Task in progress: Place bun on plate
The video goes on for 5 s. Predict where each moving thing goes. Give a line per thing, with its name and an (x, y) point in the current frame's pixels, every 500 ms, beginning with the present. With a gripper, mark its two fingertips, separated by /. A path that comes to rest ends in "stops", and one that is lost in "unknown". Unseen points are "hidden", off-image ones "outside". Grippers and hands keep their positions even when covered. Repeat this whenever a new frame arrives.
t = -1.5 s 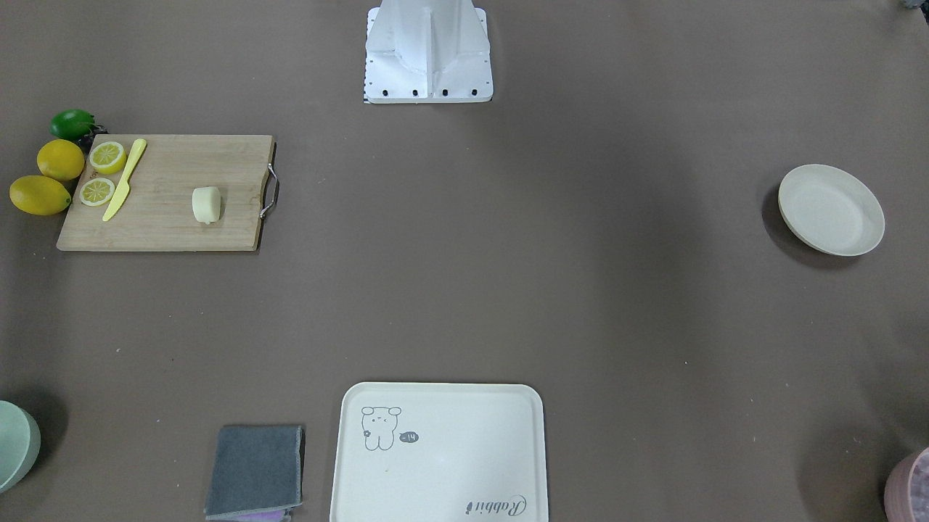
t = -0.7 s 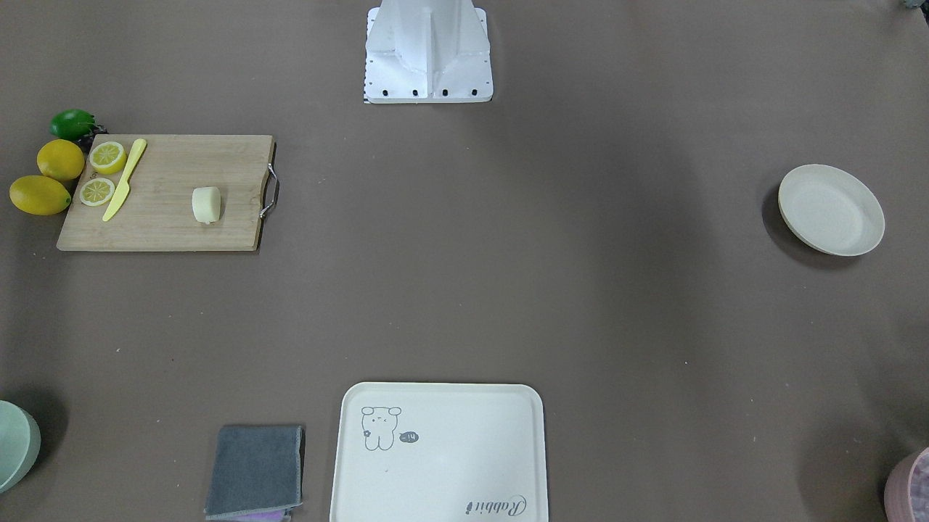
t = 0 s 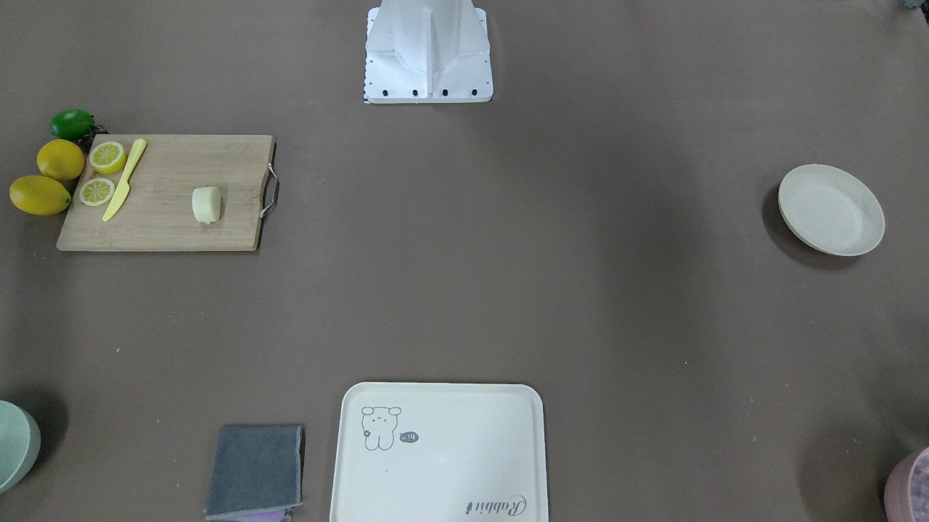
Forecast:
round cream plate: (830, 210) (830, 210) (830, 210) (830, 210) (830, 210) (830, 210) (830, 210) (830, 210) (822, 210) (813, 213) (792, 231)
robot's left gripper: outside outside outside outside outside outside/(907, 239) (912, 239)/(869, 228) (903, 240)/(861, 229) (890, 242)/(852, 231) (862, 243)/(855, 241) (855, 261)/(852, 260)

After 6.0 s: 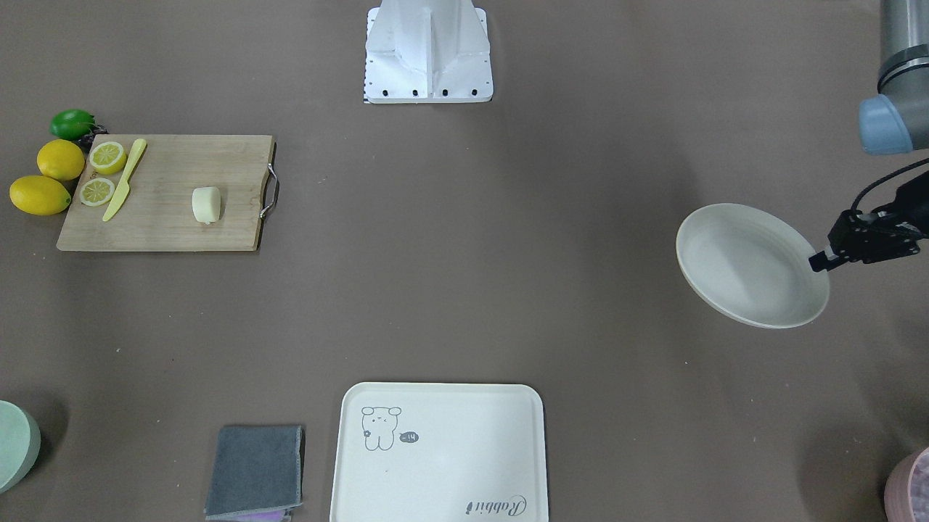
round cream plate: (752, 265) (624, 259) (504, 253) (479, 249) (454, 244) (430, 239) stops
robot's left gripper: (815, 268)/(813, 267) (697, 255)/(695, 255) (567, 254)/(565, 254) (504, 233)/(502, 232) (488, 229)/(485, 228) (506, 242)/(475, 232) (587, 275)/(535, 261) (694, 304)/(637, 289) (767, 321)/(707, 307) (784, 323)/(723, 307) (786, 324)/(725, 309)
robot's right gripper: outside outside outside outside outside outside (19, 271)/outside (74, 251)/(12, 275) (148, 233)/(89, 247) (187, 222)/(130, 234) (216, 209)/(163, 219)

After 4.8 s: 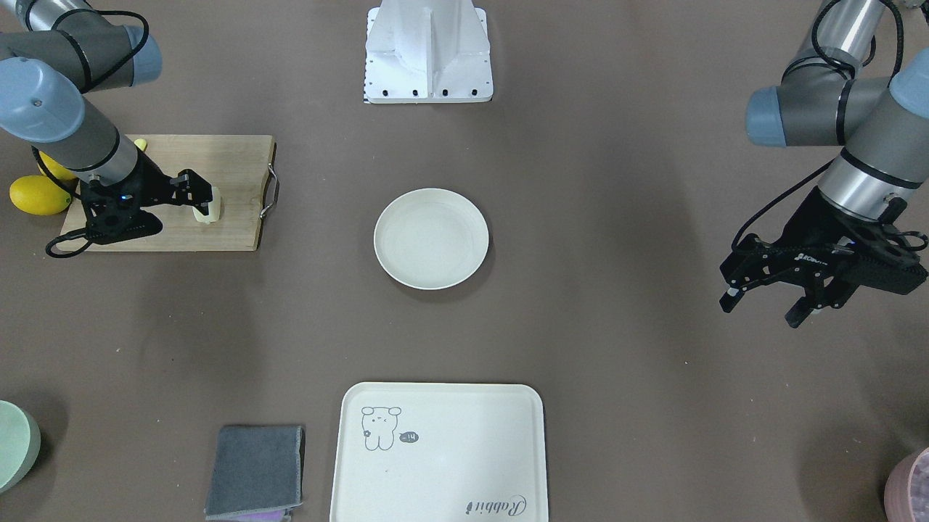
small white bun: (206, 204) (206, 205) (205, 206) (205, 207) (209, 211) (214, 214) (251, 221) (326, 231) (402, 240) (428, 243) (452, 245)
robot's left gripper: (787, 324)/(726, 309) (782, 326)/(721, 311) (775, 331)/(712, 316) (761, 331)/(699, 316) (753, 331)/(691, 316) (748, 330)/(686, 315) (745, 329)/(683, 314) (747, 336)/(686, 322) (747, 342)/(685, 328) (757, 344)/(694, 329) (773, 351)/(707, 335)
robot's right gripper: (207, 213)/(152, 223) (228, 205)/(176, 215) (230, 204)/(180, 212) (225, 203)/(175, 211) (215, 206)/(190, 211) (209, 206)/(204, 207) (258, 230)/(252, 232) (340, 256)/(335, 259) (405, 244)/(400, 247) (430, 228)/(425, 231) (449, 214)/(417, 233)

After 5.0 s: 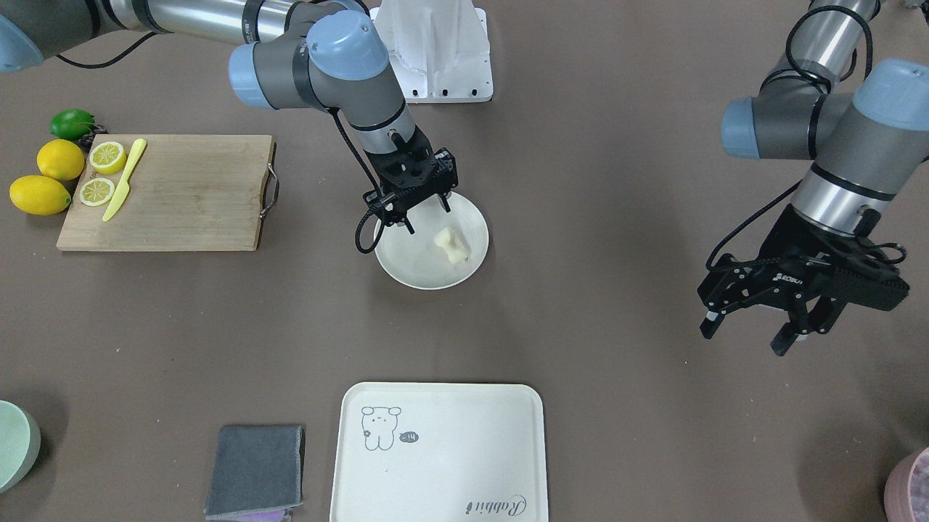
robot's left gripper: (771, 351)/(705, 335) (855, 358)/(789, 349) outside/(880, 332) outside outside outside outside outside outside outside outside
robot's right gripper: (449, 214)/(417, 234) (451, 208)/(401, 236) (383, 235)/(324, 264) (208, 265)/(137, 298) (51, 273)/outside outside outside outside outside outside outside

